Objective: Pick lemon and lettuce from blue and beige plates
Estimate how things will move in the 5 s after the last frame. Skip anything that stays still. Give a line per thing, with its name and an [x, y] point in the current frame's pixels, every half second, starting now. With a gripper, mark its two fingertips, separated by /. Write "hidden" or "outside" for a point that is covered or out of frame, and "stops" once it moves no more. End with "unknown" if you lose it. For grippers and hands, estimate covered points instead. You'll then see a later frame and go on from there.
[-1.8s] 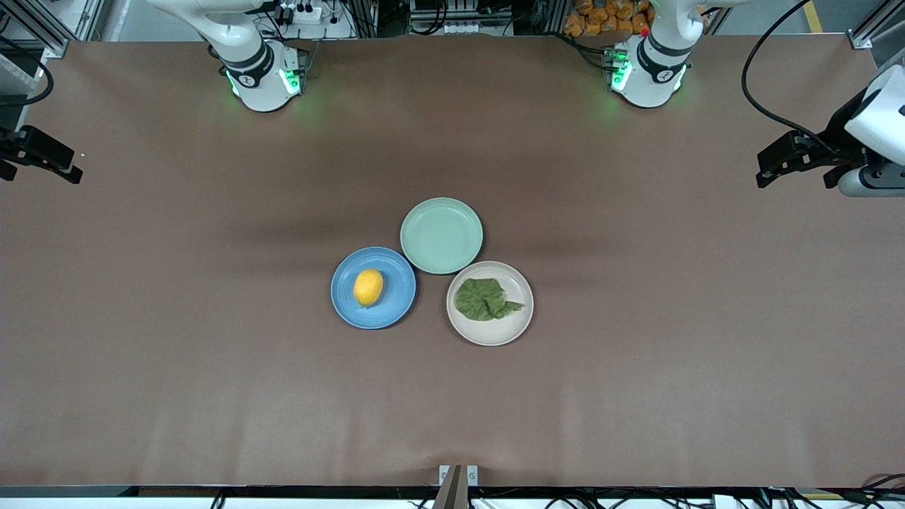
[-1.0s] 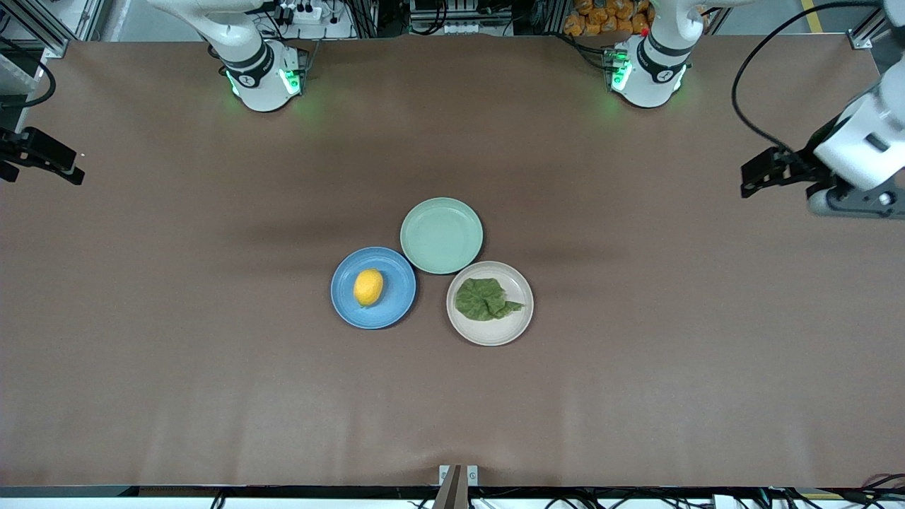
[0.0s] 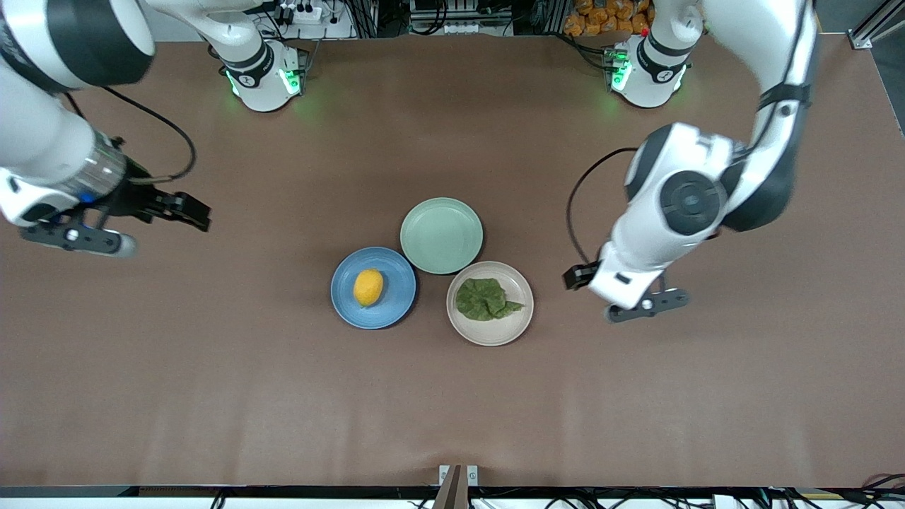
yellow lemon: [368, 287] [368, 287] [368, 287] [368, 287] [368, 287] [369, 288] [366, 288] [322, 290] [257, 290] [234, 290] [216, 290]
green lettuce leaf: [486, 300] [486, 300] [486, 300] [486, 300] [486, 300] [486, 300] [487, 300] [494, 297] [500, 298] [546, 306] [598, 314]
robot's left gripper: [576, 286]/[620, 275] [508, 315]/[546, 299] [480, 323]/[515, 308] [471, 320]/[505, 307] [467, 316]/[501, 304] [471, 311]/[505, 299] [470, 305]/[505, 294] [482, 299]/[493, 295] [493, 292]/[494, 292] [524, 298]/[525, 298] [592, 313]/[593, 313]
robot's right gripper: [154, 218]/[206, 226] [248, 251]/[291, 265] [326, 275]/[364, 291] [345, 289]/[381, 301] [354, 286]/[389, 297] [357, 284]/[386, 292] [357, 284]/[381, 291] [315, 286]/[341, 293] [247, 288]/[275, 291] [197, 288]/[224, 289] [192, 289]/[218, 288]

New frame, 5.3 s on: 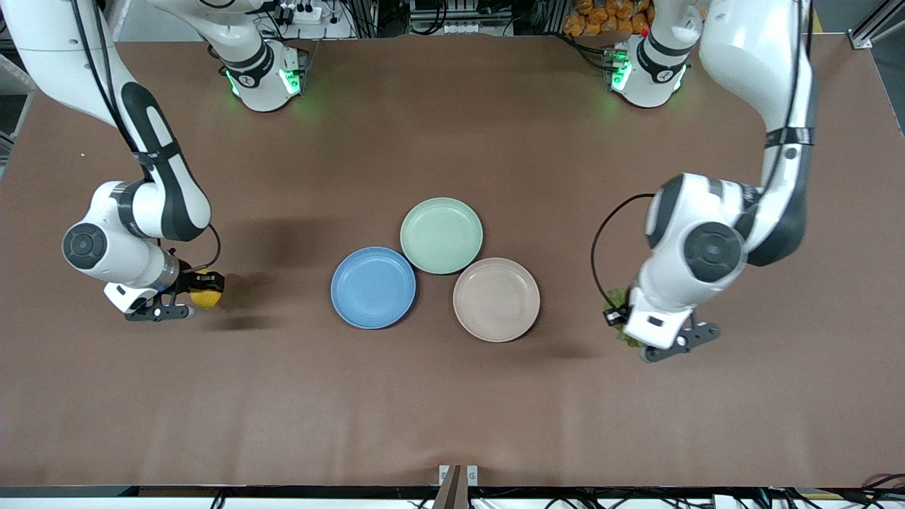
robot's left gripper: [624, 319]/[626, 318] [649, 321]/[650, 321] [638, 324]/[667, 316] [642, 294]/[682, 283] [658, 240]/[697, 230] [692, 241]/[732, 229] [731, 239]/[780, 231] [753, 212]/[810, 210] [758, 199]/[817, 198] stops
robot's right gripper: [194, 290]/[219, 288] [189, 293]/[222, 291] [163, 294]/[203, 293] [141, 267]/[183, 268] [105, 231]/[152, 231] [60, 196]/[114, 197] [33, 196]/[91, 196] [28, 200]/[87, 200] [33, 187]/[91, 186] stops

